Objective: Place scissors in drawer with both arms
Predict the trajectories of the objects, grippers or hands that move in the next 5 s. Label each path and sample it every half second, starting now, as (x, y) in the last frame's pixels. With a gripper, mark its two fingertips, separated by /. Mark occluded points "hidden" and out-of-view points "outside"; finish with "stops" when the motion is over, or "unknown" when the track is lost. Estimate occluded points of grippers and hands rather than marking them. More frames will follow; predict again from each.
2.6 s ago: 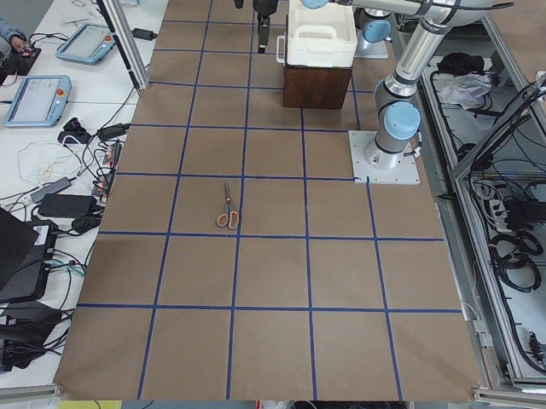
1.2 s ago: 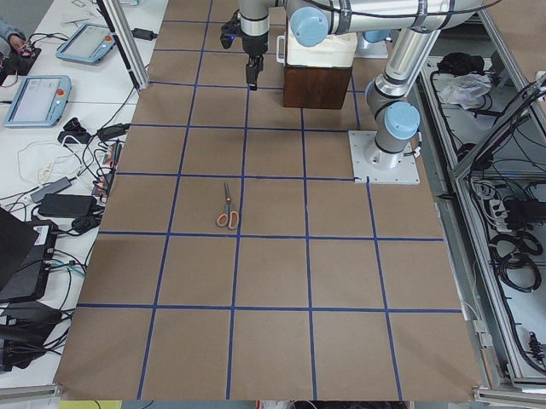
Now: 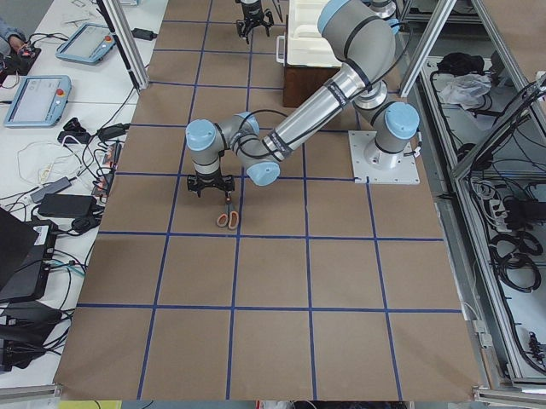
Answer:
orange-handled scissors: (228, 210) (228, 210) (228, 210) (228, 210) (228, 210) (227, 210) (227, 210) (227, 210) (227, 210) (226, 208) (223, 197)
robot's left gripper: (202, 195)/(227, 195) (208, 203)/(231, 205) (213, 205)/(236, 207) (214, 206)/(237, 210) (217, 208)/(238, 211) (218, 208)/(239, 210) (220, 207)/(239, 210) (224, 206)/(237, 208) (227, 207)/(235, 208) (225, 204)/(233, 205) (221, 194)/(229, 195)
robot's right gripper: (250, 45)/(268, 38) (252, 51)/(271, 45) (255, 52)/(274, 47) (257, 54)/(275, 49) (258, 52)/(276, 47) (261, 54)/(279, 48) (263, 57)/(280, 50) (263, 59)/(281, 52) (266, 61)/(283, 54) (264, 63)/(282, 56) (257, 64)/(275, 58)

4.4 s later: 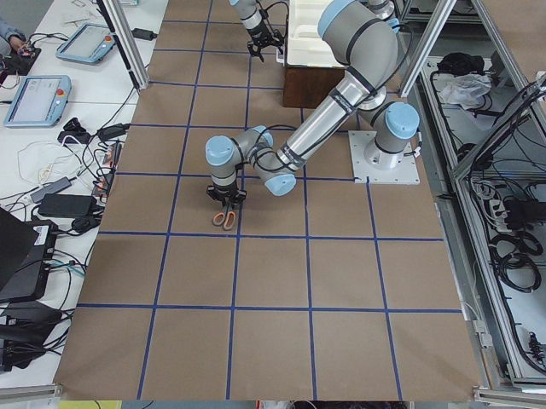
orange-handled scissors: (226, 210) (223, 200) (224, 177) (226, 152) (234, 127) (244, 102) (254, 76) (256, 73) (258, 71) (259, 66) (260, 65)
wooden drawer with white handle: (304, 54) (300, 54) (293, 54) (286, 54) (281, 54) (276, 54) (271, 55) (268, 55) (265, 55) stops
robot's left gripper: (225, 205)/(233, 206) (222, 197)/(230, 198) (219, 179)/(227, 181) (222, 154)/(230, 155) (237, 109)/(245, 109) (250, 83)/(258, 83) (252, 75)/(261, 75) (255, 73)/(263, 73) (256, 72)/(264, 72) (257, 66)/(265, 66) (257, 66)/(266, 65)
robot's right gripper: (266, 63)/(283, 56) (258, 64)/(276, 58) (252, 63)/(270, 57) (245, 63)/(264, 58) (240, 62)/(259, 57) (235, 63)/(253, 57) (230, 61)/(249, 56) (227, 61)/(246, 56) (224, 60)/(243, 56) stops

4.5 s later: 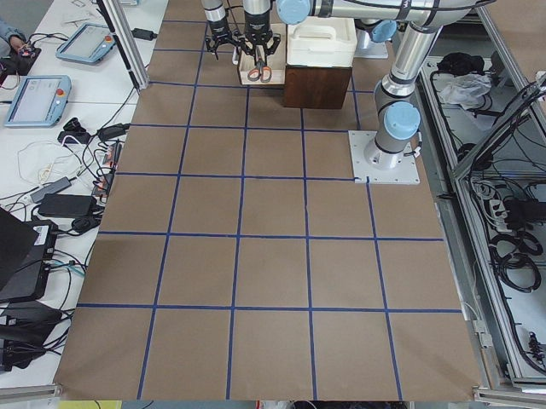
orange-handled scissors: (259, 66) (260, 65) (260, 64) (259, 60) (257, 54) (255, 49) (257, 50) (260, 50) (262, 52) (263, 56) (264, 59)
robot's left gripper: (257, 66)/(265, 66) (257, 66)/(266, 65) (258, 65)/(266, 65) (256, 57)/(264, 56) (255, 50)/(263, 50) (253, 49)/(260, 49) (254, 49)/(261, 49) (259, 49)/(265, 49) (260, 53)/(267, 52) (262, 58)/(269, 58) (263, 60)/(270, 60)
robot's right gripper: (221, 61)/(239, 57) (221, 60)/(239, 56) (221, 50)/(240, 45) (223, 28)/(242, 22) (232, 0)/outside outside outside outside stops

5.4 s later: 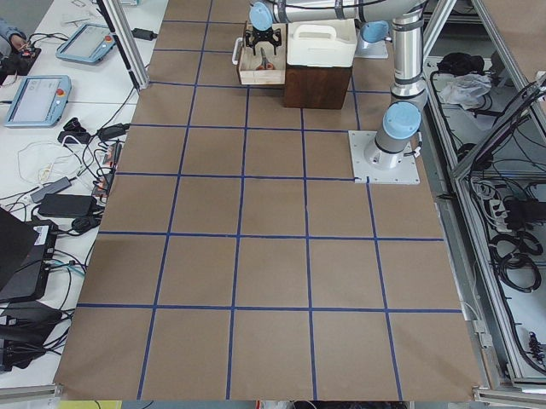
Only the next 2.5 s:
robot's left gripper: (257, 56)/(274, 56) (245, 36)/(267, 35) (236, 39)/(257, 32) (245, 58)/(254, 42) (257, 64)/(260, 48) (259, 66)/(260, 49)

